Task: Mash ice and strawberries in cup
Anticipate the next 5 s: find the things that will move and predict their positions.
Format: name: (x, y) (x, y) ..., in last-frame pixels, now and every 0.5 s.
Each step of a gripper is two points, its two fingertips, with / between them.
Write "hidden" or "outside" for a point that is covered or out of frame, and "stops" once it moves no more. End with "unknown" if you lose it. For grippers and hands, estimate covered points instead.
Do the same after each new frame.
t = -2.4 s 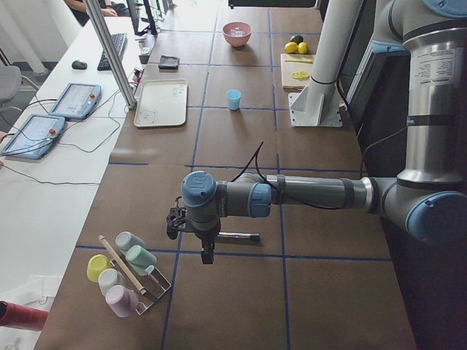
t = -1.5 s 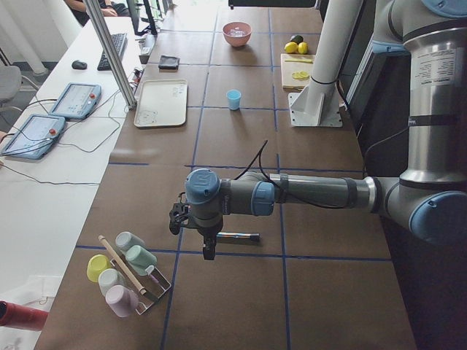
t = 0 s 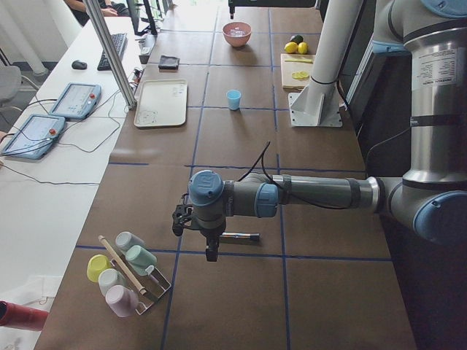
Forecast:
robot's right gripper: (238, 27)/(240, 22) (240, 33)/(243, 28) (242, 40)/(247, 35) (244, 43)/(248, 38) (244, 45)/(248, 40) (245, 45)/(246, 43) (243, 42)/(244, 41) (239, 43)/(239, 42) (235, 61)/(236, 61) (233, 83)/(235, 82) (232, 93)/(233, 92)

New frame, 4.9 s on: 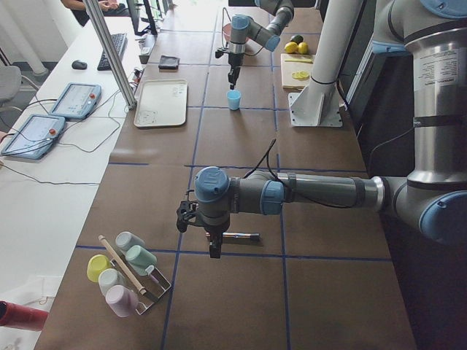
robot's right gripper: (232, 92)/(233, 91) (232, 95)/(235, 92) (225, 73)/(230, 69) (229, 40)/(230, 35) (238, 34)/(237, 29) (241, 39)/(241, 33) (243, 41)/(243, 35) (243, 42)/(243, 36) (243, 41)/(244, 39) (241, 36)/(242, 35) (236, 41)/(236, 40)

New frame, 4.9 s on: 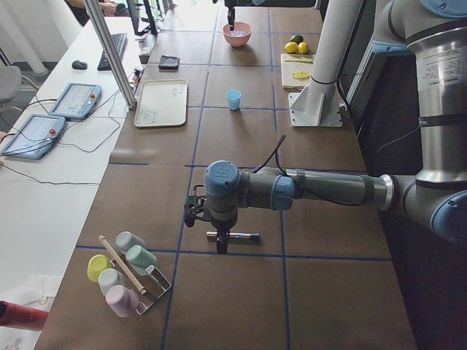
robot's right gripper: (237, 37)/(237, 36) (236, 62)/(238, 61) (232, 90)/(234, 88) (232, 97)/(233, 95) (230, 88)/(236, 83) (229, 53)/(234, 48) (234, 39)/(236, 33) (238, 38)/(239, 32) (238, 41)/(240, 34) stops

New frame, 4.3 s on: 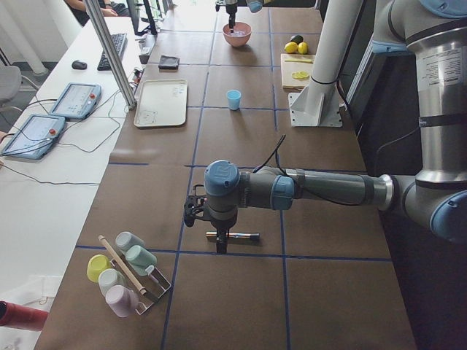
robot's left gripper: (223, 249)/(226, 223) (224, 249)/(226, 223) (224, 250)/(226, 224) (224, 249)/(226, 223) (224, 248)/(226, 222) (223, 247)/(226, 221) (222, 240)/(226, 214) (221, 238)/(226, 213) (221, 237)/(226, 212) (221, 234)/(226, 210) (219, 228)/(224, 204)
robot's right gripper: (238, 41)/(240, 35) (238, 42)/(239, 36) (238, 42)/(238, 40) (237, 39)/(237, 38) (238, 34)/(238, 33) (236, 53)/(237, 52) (230, 82)/(231, 81) (227, 95)/(229, 94) (229, 96)/(231, 95) (229, 94)/(235, 91) (235, 83)/(242, 78)

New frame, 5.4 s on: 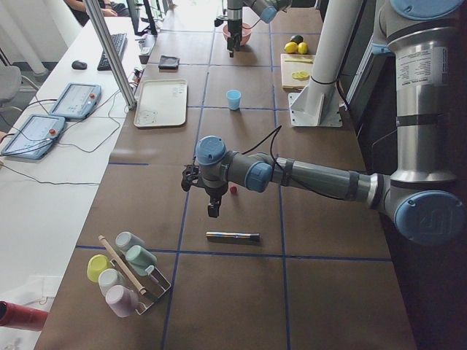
robot's left gripper: (217, 216)/(222, 194) (220, 196)/(223, 176) (227, 195)/(229, 178) (228, 197)/(230, 180) (230, 197)/(231, 181) (230, 189)/(231, 184) (228, 145)/(227, 140) (228, 102)/(227, 97) (233, 93)/(233, 88) stops
robot's right gripper: (233, 63)/(240, 59) (239, 42)/(242, 36) (240, 35)/(242, 28) stops

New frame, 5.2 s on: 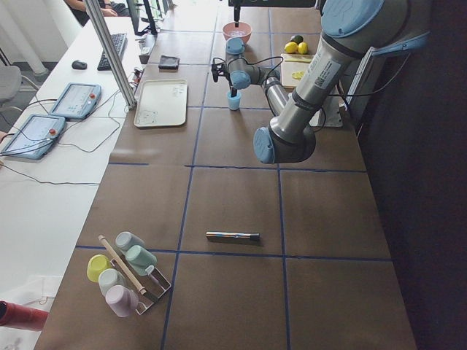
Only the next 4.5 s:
robot's left gripper: (232, 96)/(230, 84) (230, 110)/(229, 96) (219, 160)/(224, 144) (215, 221)/(220, 202) (218, 244)/(220, 224) (218, 249)/(220, 228) (221, 248)/(223, 228) (225, 248)/(227, 229) (225, 245)/(226, 231) (224, 233)/(225, 226)
robot's right gripper: (241, 34)/(243, 28) (241, 31)/(243, 24) (240, 26)/(241, 19) stops

